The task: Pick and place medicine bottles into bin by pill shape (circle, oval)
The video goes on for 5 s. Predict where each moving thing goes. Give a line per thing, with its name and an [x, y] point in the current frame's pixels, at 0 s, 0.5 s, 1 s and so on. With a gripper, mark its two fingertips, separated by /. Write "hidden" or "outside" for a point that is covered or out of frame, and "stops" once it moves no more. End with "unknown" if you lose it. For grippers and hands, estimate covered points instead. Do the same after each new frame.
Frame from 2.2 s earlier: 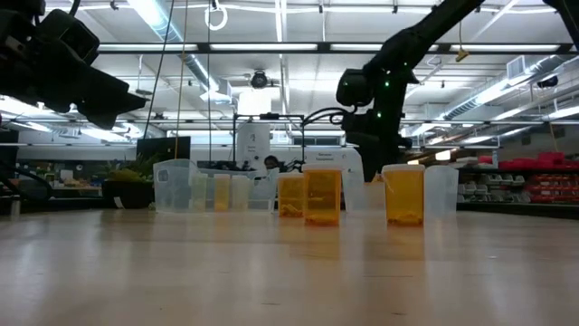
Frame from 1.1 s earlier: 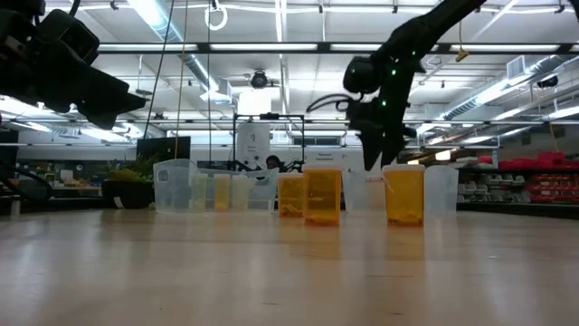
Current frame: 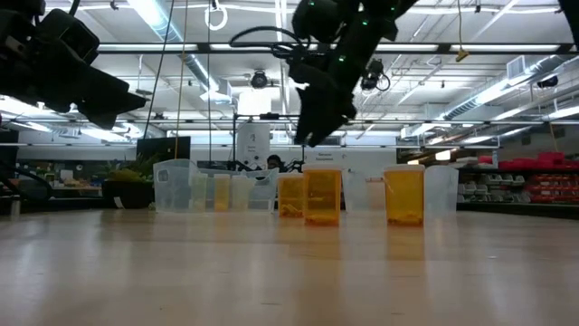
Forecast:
amber pill bottle with white cap: [290, 195] [290, 195] [292, 195] [292, 195] [292, 194] [290, 194] [290, 195] [289, 195] [298, 166] [316, 138] [356, 133]
robot's right gripper: [299, 141]/[312, 147] [276, 159]/[288, 161] [281, 176]/[293, 175] [286, 178]/[298, 177] [294, 189]/[304, 187] [292, 191]/[300, 190] [290, 191]/[299, 190] [277, 185]/[288, 185] [287, 169]/[295, 169] [304, 125]/[312, 127] [344, 128]/[352, 127]

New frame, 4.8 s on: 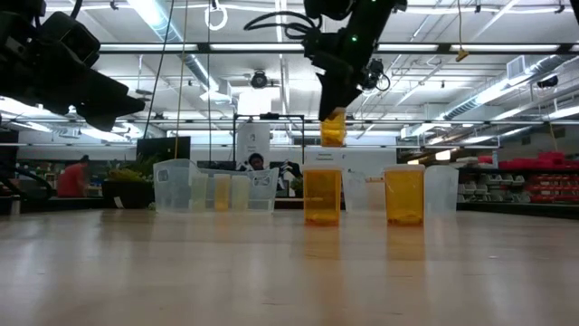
amber pill bottle with white cap: [333, 128] [389, 142] [420, 175] [432, 189] [432, 191] stops
robot's right gripper: [321, 120]/[330, 120] [377, 134]/[387, 133] [414, 175]/[425, 172] [418, 181]/[429, 177] [417, 181]/[430, 177] [396, 165]/[408, 164] [375, 150]/[384, 154] [379, 153]/[379, 160] [391, 162]/[386, 167] [405, 172]/[397, 174] [411, 181]/[404, 182]

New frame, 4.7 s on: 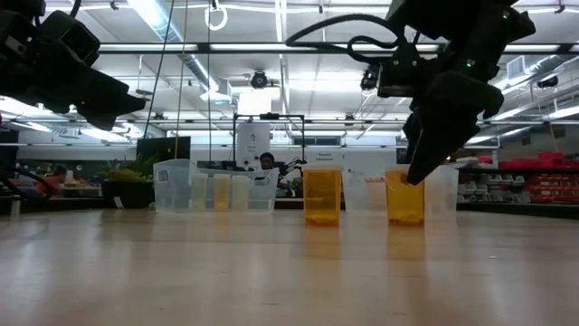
amber pill bottle with white cap: [405, 195] [397, 187] [386, 177] [375, 165] [384, 158] [399, 158] [400, 175] [409, 188] [412, 192] stops
robot's right gripper: [413, 181]/[405, 182] [411, 180]/[404, 181] [386, 159]/[383, 159] [379, 157]/[380, 154] [375, 145]/[381, 138] [397, 157]/[405, 148] [394, 173]/[405, 167] [400, 184]/[413, 178] [400, 187]/[414, 181] [400, 184]/[414, 177] [398, 169]/[414, 163]

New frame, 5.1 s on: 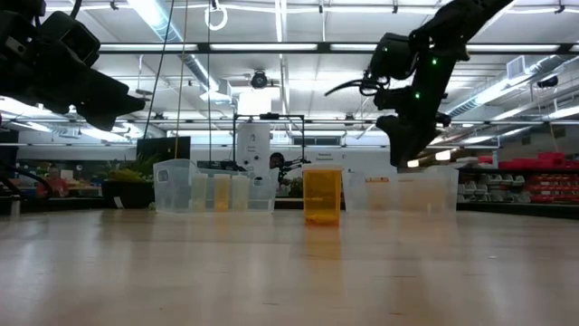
amber pill bottle with white cap: [322, 195] [322, 195] [322, 195] [322, 195] [322, 195] [322, 195] [323, 195] [328, 175] [345, 131] [384, 145] [404, 173]
robot's right gripper: [394, 165]/[410, 160] [359, 147]/[373, 149] [336, 99]/[340, 114] [326, 126]/[330, 138] [290, 149]/[295, 154] [310, 173]/[312, 173] [319, 178]/[320, 178] [323, 161]/[327, 161] [338, 120]/[344, 120] [373, 136]/[382, 129] [394, 173]/[404, 166]

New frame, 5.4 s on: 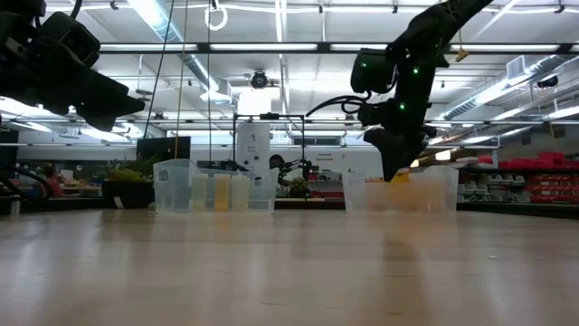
robot's right gripper: [389, 181]/[400, 176] [384, 182]/[396, 180] [382, 182]/[396, 181] [380, 154]/[393, 156] [382, 85]/[390, 93] [398, 33]/[403, 46] [415, 47]/[412, 63] [439, 53]/[431, 72] [446, 82]/[435, 99] [449, 88]/[437, 104] [448, 91]/[437, 104]

